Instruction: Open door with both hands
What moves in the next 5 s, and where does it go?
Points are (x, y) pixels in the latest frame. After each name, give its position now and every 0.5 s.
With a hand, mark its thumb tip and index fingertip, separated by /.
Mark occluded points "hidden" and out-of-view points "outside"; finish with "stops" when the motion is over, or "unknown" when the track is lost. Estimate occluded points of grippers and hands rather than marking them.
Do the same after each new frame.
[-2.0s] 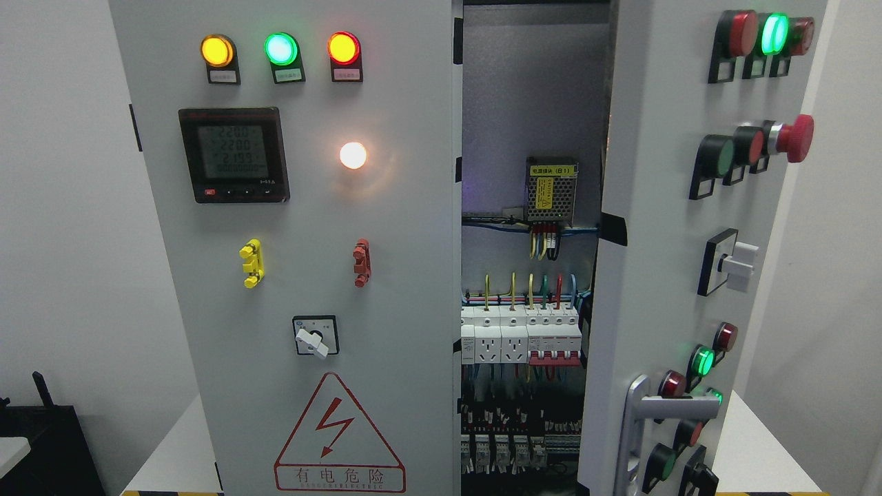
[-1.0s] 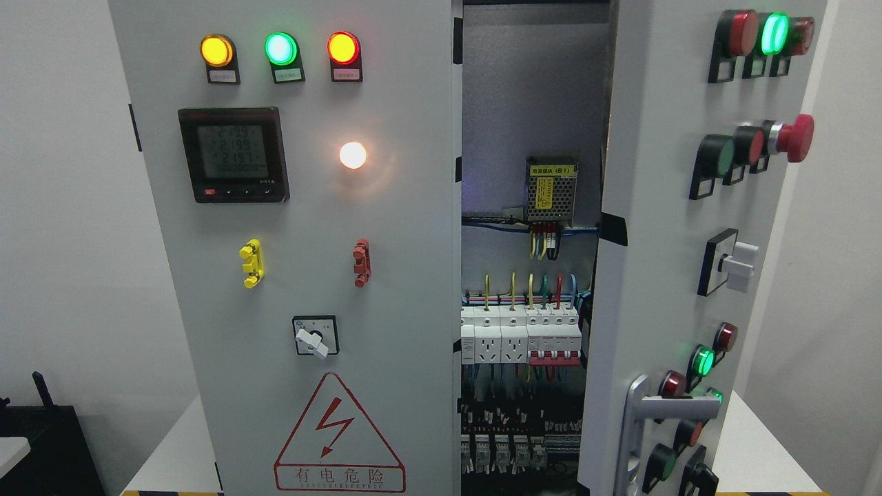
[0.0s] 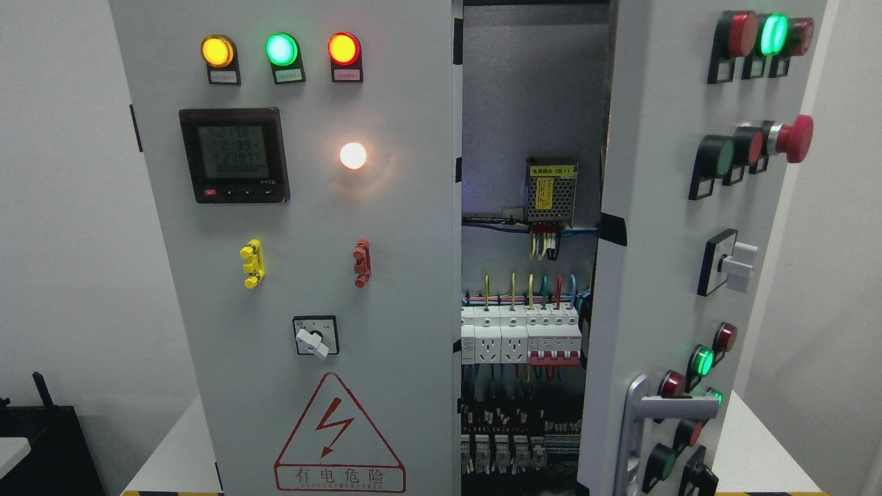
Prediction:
left hand: outside outside outside outside outside (16, 457)/(167, 459) (15, 418)/(172, 423) (37, 345)/(205, 357) (87, 283)/(255, 306) (160, 257)/(317, 290) (246, 250)/(386, 289)

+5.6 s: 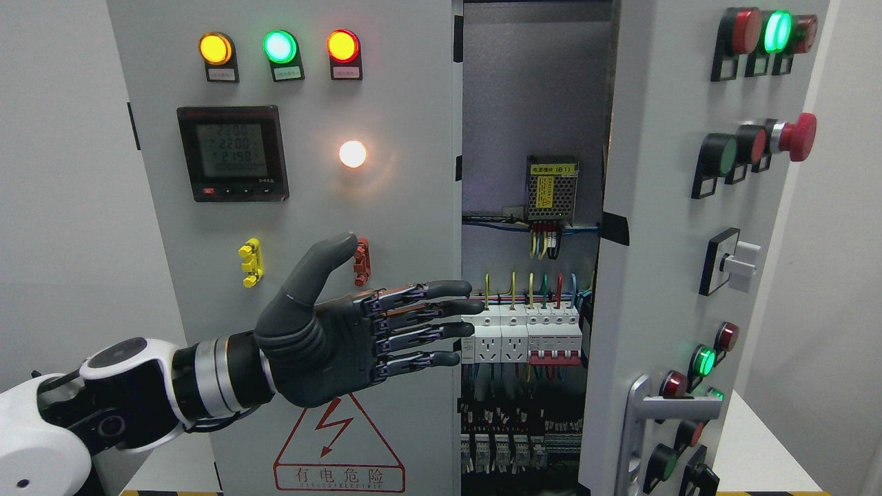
grey cabinet door with handle and buttons: (703, 251) (703, 251) (704, 251) (706, 251) (746, 256) (786, 261) (822, 265) (837, 268) (848, 271) (859, 274) (866, 276)
left hand: (351, 241)/(470, 288) (426, 213)/(547, 266) (484, 196)/(600, 251) (543, 179)/(653, 237) (624, 192)/(732, 256) (705, 205)/(811, 275) (779, 213)/(877, 288) (820, 205)/(881, 281) (854, 205)/(881, 284) (881, 213)/(881, 299) (881, 231)/(881, 321)

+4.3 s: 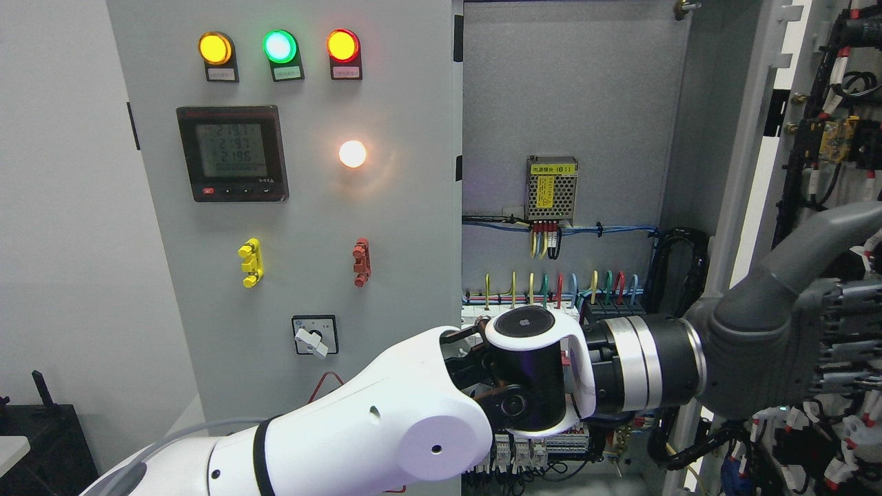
left hand: (881, 208)/(881, 291) (881, 222)/(881, 313) (881, 246)/(881, 335) (881, 251)/(881, 339) (843, 239)/(881, 316) (633, 295)/(725, 355) (442, 416)/(543, 470) outside outside outside outside

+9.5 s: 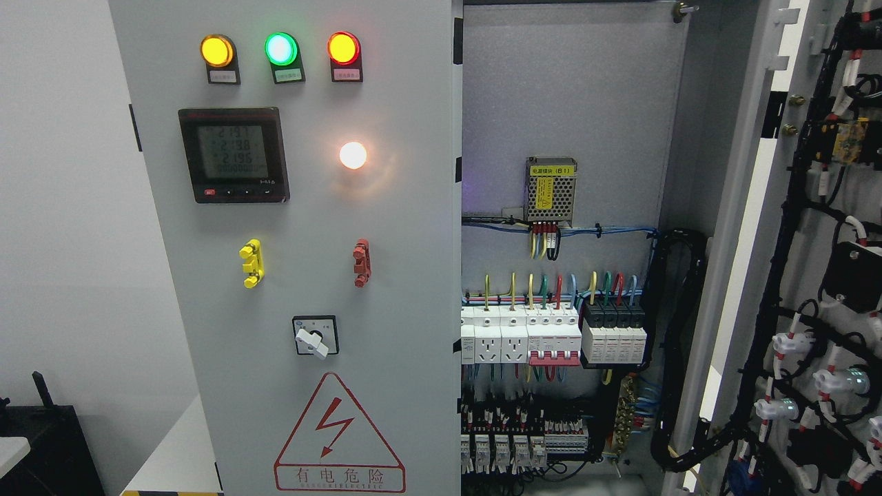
right hand: outside outside outside outside outside (542, 473)/(502, 435) (540, 455)/(500, 424) (537, 438)/(498, 413) (534, 421)/(496, 402) (529, 411)/(492, 395) (523, 406)/(485, 393)

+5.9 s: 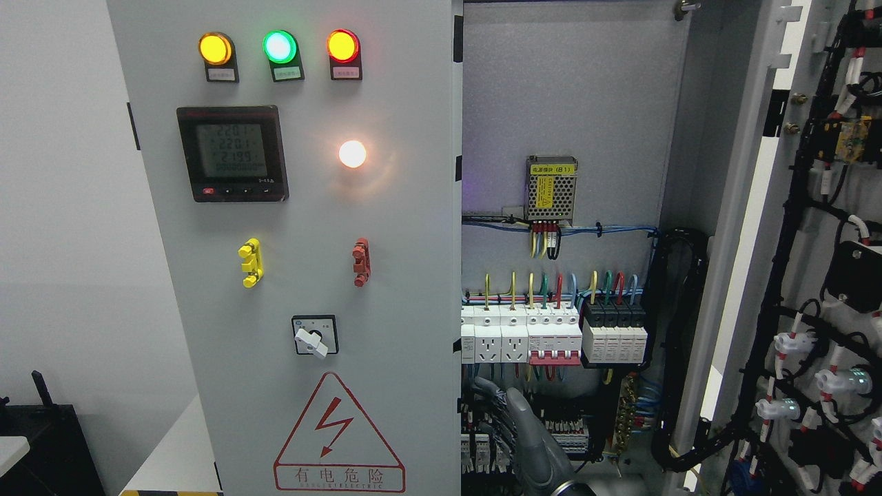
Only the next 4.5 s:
right hand: (511, 391)/(475, 380) (504, 390)/(469, 379) (498, 387)/(462, 377) (492, 381)/(456, 373) (489, 378)/(452, 369) (489, 376)/(451, 369) (488, 374)/(450, 368) stops

